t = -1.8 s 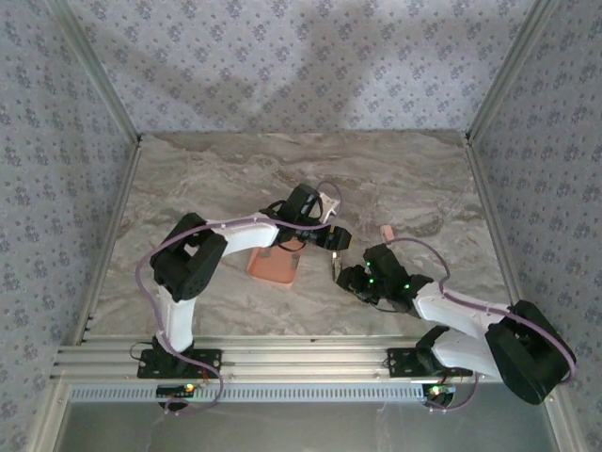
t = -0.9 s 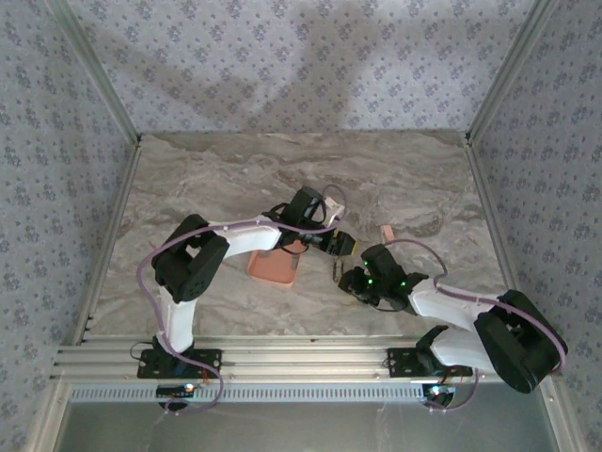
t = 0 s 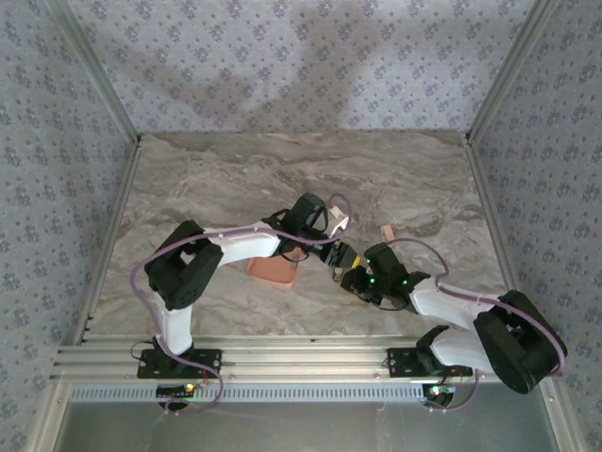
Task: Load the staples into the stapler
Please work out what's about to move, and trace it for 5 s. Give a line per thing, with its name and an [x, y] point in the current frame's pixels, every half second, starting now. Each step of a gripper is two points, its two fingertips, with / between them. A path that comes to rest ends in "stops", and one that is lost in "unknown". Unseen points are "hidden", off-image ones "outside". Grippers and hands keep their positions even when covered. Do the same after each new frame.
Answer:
robot's left gripper: [352, 258]/[359, 263] [340, 252]/[350, 257] [320, 244]/[332, 248] [316, 243]/[328, 247] [316, 243]/[328, 247] [314, 245]/[326, 249] [314, 244]/[327, 248] [314, 243]/[326, 247] [311, 242]/[323, 246] [307, 242]/[320, 246] [300, 239]/[314, 243]
robot's right gripper: [343, 284]/[349, 287] [344, 281]/[354, 286] [343, 266]/[353, 273] [340, 269]/[350, 275] [340, 272]/[349, 277] [339, 273]/[346, 277] [341, 273]/[347, 276] [340, 272]/[347, 276] [347, 272]/[356, 276] [341, 262]/[357, 267] [332, 269]/[349, 272]

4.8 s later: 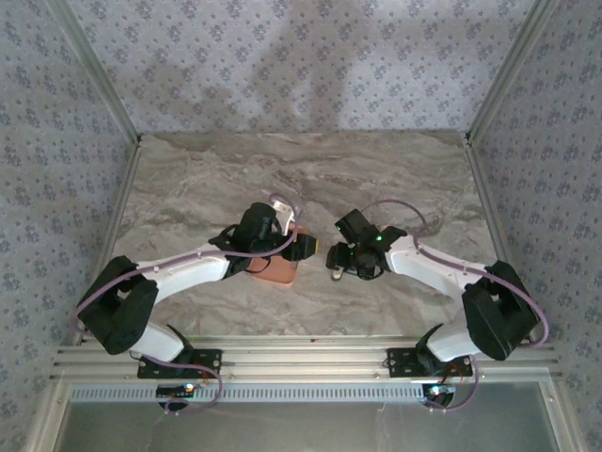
beige stapler: [338, 268] [338, 268] [341, 268] [342, 254] [342, 248] stops
pink stapler: hidden hidden hidden hidden hidden hidden [388, 235] [388, 235] [388, 235] [384, 235] [376, 233]
robot's left gripper: [303, 239]/[317, 243] [297, 238]/[311, 241] [289, 235]/[303, 238] [279, 233]/[294, 236] [276, 231]/[291, 234] [275, 232]/[291, 234] [274, 232]/[291, 235] stops
robot's right gripper: [333, 264]/[351, 269] [334, 274]/[346, 275] [342, 271]/[350, 272] [346, 254]/[353, 254] [340, 249]/[348, 249] [336, 247]/[352, 247] [361, 234]/[380, 235] [387, 235]/[409, 237] [384, 240]/[404, 240] [383, 237]/[395, 237] [376, 232]/[385, 231]

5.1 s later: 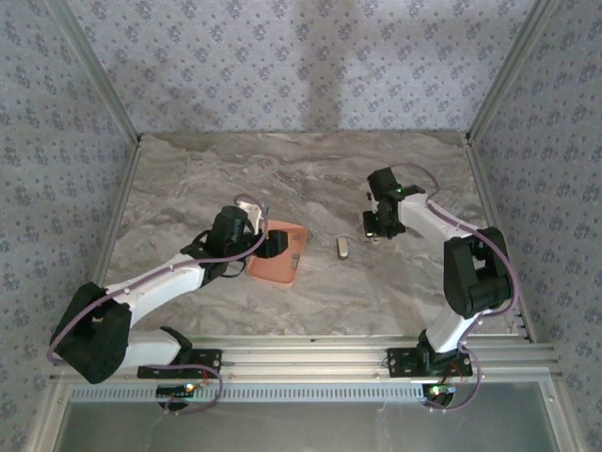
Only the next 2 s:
pink stapler: [374, 233] [361, 241] stops
robot's left gripper: [270, 235]/[287, 237] [260, 232]/[280, 233] [219, 220]/[247, 217] [165, 231]/[199, 225] [166, 224]/[197, 219]
robot's right gripper: [372, 232]/[381, 231] [357, 241]/[366, 240] [363, 231]/[390, 231] [408, 223]/[441, 227] [402, 218]/[434, 220]

